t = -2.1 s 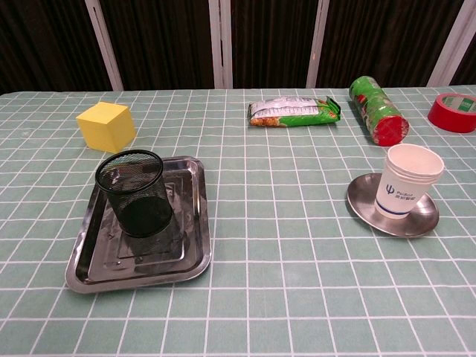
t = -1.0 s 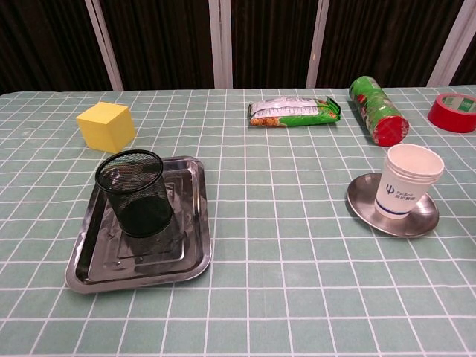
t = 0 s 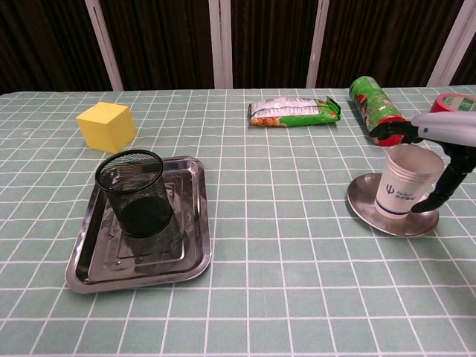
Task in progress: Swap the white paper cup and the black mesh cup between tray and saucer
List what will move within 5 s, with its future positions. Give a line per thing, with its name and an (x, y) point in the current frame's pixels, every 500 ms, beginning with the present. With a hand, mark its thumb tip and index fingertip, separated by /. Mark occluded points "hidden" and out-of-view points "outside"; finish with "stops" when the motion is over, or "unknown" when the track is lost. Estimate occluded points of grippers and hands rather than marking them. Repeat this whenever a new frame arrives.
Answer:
white paper cup: (407, 180) (408, 181) (384, 160) (324, 126) (299, 147) stops
black mesh cup: (136, 193) (136, 193) (136, 193) (136, 193) (136, 193) (136, 193) (136, 193) (136, 193) (136, 193) (135, 192) (135, 180)
left robot hand: outside outside outside outside outside outside outside outside (92, 204)/(149, 136) (118, 212)/(166, 152) (123, 188)/(161, 145)
right robot hand: (413, 210)/(370, 135) (406, 193)/(379, 150) (379, 170)/(363, 134) (314, 130)/(305, 95) (295, 147)/(285, 110) (324, 135)/(303, 74) outside outside outside outside outside

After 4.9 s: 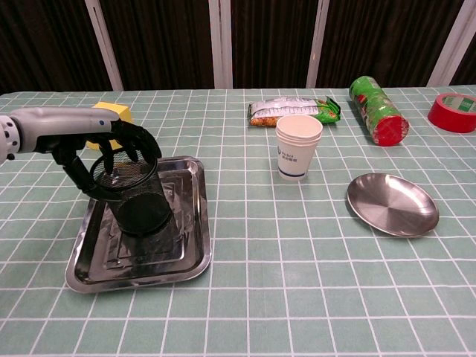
white paper cup: (297, 147) (297, 147) (297, 147) (297, 147) (297, 147) (297, 147) (297, 147) (297, 147) (297, 144) (267, 128) (195, 101)
black mesh cup: (132, 190) (147, 139) (221, 149) (268, 191) (273, 204) stops
left robot hand: (120, 198)/(159, 156) (134, 148)/(170, 100) (210, 158)/(250, 110) (260, 200)/(295, 156) (271, 207)/(308, 150) (271, 156)/(300, 91) (293, 140)/(310, 85) (306, 158)/(322, 108) (314, 154)/(325, 119) (286, 129)/(295, 106) (211, 97)/(224, 74)

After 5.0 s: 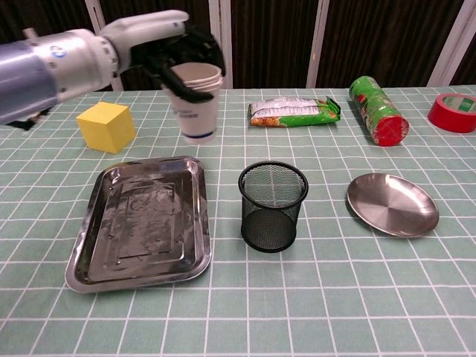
white paper cup: (195, 101) (133, 167) (135, 180) stops
black mesh cup: (271, 205) (271, 205) (271, 205) (271, 205) (271, 205) (271, 205) (273, 207) (305, 193) (382, 156) (416, 165) (410, 176)
left robot hand: (211, 97)/(224, 74) (146, 166)/(164, 144) (144, 190)/(182, 139) outside outside outside outside outside outside outside outside
right robot hand: outside outside outside outside (357, 224)/(294, 132) (311, 226)/(254, 137) (274, 223)/(231, 154) (304, 206)/(272, 157) (384, 164)/(353, 120) (419, 172)/(387, 131) (412, 185)/(381, 139)

